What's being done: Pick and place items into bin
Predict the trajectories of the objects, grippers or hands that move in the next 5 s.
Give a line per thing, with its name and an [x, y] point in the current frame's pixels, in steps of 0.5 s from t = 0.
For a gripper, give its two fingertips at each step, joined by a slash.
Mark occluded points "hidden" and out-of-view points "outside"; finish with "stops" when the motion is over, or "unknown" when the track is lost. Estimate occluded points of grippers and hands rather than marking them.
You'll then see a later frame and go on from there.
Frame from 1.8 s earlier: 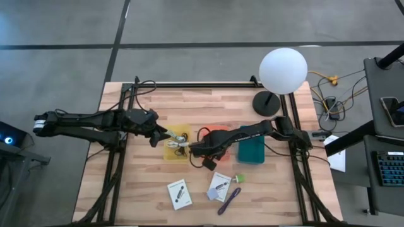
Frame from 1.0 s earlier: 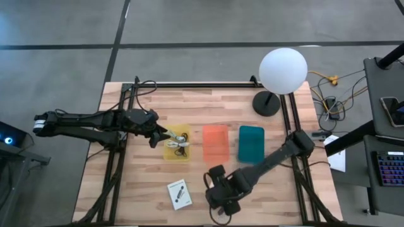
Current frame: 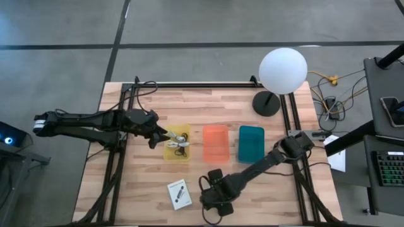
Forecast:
robot's right gripper: [218, 200]/[215, 188] [216, 199]/[214, 189] [213, 191]/[213, 182] [216, 153]/[219, 145] [218, 154]/[220, 142] [237, 183]/[236, 170] [241, 189]/[240, 177] [240, 183]/[239, 173] [242, 184]/[239, 175] [239, 180]/[239, 175] [216, 148]/[218, 142]

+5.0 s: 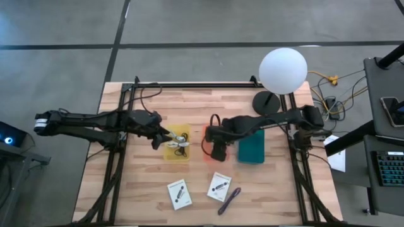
purple bundled cable: [229, 201] [229, 201] [229, 201] hidden hidden hidden [199, 156] [198, 154] [197, 153] [194, 151] [171, 131]
robot's left gripper: [170, 133]/[172, 138] [171, 135]/[173, 140] [171, 134]/[173, 140] [171, 134]/[173, 140] [171, 134]/[173, 140] [171, 134]/[173, 140] [180, 141]/[177, 149] [189, 142]/[187, 151] [194, 146]/[193, 152] [189, 147]/[189, 147] [165, 128]/[166, 129]
robot's right gripper: [216, 148]/[218, 142] [228, 169]/[226, 157] [233, 209]/[227, 199] [232, 209]/[228, 200] [232, 206]/[230, 200] [235, 202]/[235, 202] [204, 165]/[204, 165] [199, 156]/[199, 156] [199, 157]/[199, 157] [200, 157]/[201, 155] [203, 161]/[208, 153]

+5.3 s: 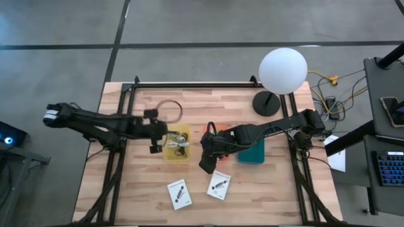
purple bundled cable: [168, 133] [175, 140] stops
white product box: [219, 185] [219, 185] [219, 185] [219, 185] [219, 185] [219, 185] [217, 185] [214, 183] stops
robot's left gripper: [166, 131]/[166, 131] [173, 144]/[173, 148] [175, 159]/[174, 168] [189, 171]/[187, 176] [201, 181]/[201, 181] [209, 186]/[209, 186] [212, 186]/[212, 186] [206, 184]/[206, 184] [206, 169]/[206, 169] [204, 148]/[204, 148] [206, 137]/[206, 137]
robot's right gripper: [203, 160]/[208, 152] [203, 160]/[208, 152] [216, 180]/[217, 170] [229, 197]/[232, 189] [226, 197]/[230, 195] [231, 188]/[232, 188] [228, 188]/[229, 188] [224, 183]/[224, 183] [220, 178]/[220, 178] [225, 152]/[226, 152] [222, 143]/[223, 142]

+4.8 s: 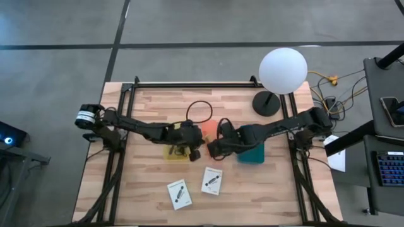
lavender charger cube: hidden hidden hidden hidden hidden hidden hidden [220, 150] [217, 150] [211, 150] [211, 150]
green charger plug: [207, 136] hidden hidden hidden hidden hidden hidden [222, 137] [219, 137] [217, 138] hidden
orange plastic bin: [213, 140] [213, 140] [215, 139] [218, 139] [219, 140] [221, 140] [223, 141] [225, 141] [223, 144] [220, 148] [219, 148]
robot's left gripper: [205, 141]/[205, 141] [206, 133]/[206, 133] [212, 132]/[212, 132] [216, 134]/[216, 134] [221, 137]/[221, 137] [223, 141]/[223, 141] [226, 141]/[226, 141] [220, 144]/[220, 144] [213, 148]/[213, 148] [212, 151]/[212, 151] [201, 143]/[201, 143]
robot's right gripper: [221, 143]/[221, 143] [222, 143]/[223, 143] [219, 146]/[219, 146] [235, 148]/[236, 148] [232, 142]/[232, 142] [234, 150]/[235, 150] [231, 147]/[232, 147] [236, 147]/[237, 147] [234, 150]/[234, 149] [229, 140]/[229, 140] [224, 129]/[225, 129]

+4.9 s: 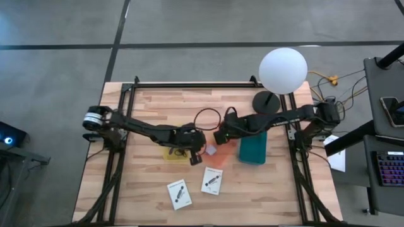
green charger plug: hidden hidden [215, 137] hidden [206, 133] stops
white product box: [212, 181] [212, 181] [212, 181] [212, 181] [212, 181] [213, 184] [215, 192] [217, 199] stops
orange plastic bin: [219, 148] [219, 148] [217, 147] [215, 142] stops
robot's left gripper: [204, 145]/[204, 145] [190, 134]/[190, 134] [186, 132]/[186, 132] [184, 133]/[184, 133] [184, 142]/[184, 142] [180, 156]/[180, 156] [178, 163]/[178, 163] [185, 178]/[185, 178] [198, 191]/[198, 191] [203, 196]/[204, 201] [206, 200]/[206, 202]
robot's right gripper: [225, 132]/[225, 132] [218, 134]/[219, 134] [211, 128]/[211, 128] [205, 125]/[205, 125] [213, 178]/[213, 177] [212, 185]/[212, 185] [217, 202]/[217, 202] [216, 199]/[216, 198] [232, 211]/[232, 210] [239, 211]/[241, 205] [235, 206]/[237, 201]

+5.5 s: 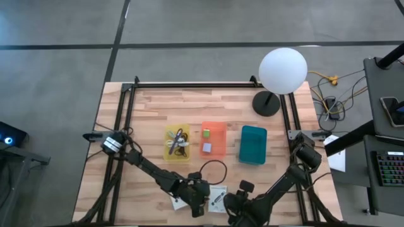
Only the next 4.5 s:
robot's right gripper: [233, 202]/[234, 197] [228, 206]/[230, 200] [228, 206]/[230, 200] [228, 207]/[229, 200] [228, 207]/[229, 201] [229, 208]/[230, 202] [227, 204]/[229, 199] [220, 203]/[221, 198] [224, 203]/[225, 199] [228, 205]/[228, 201]

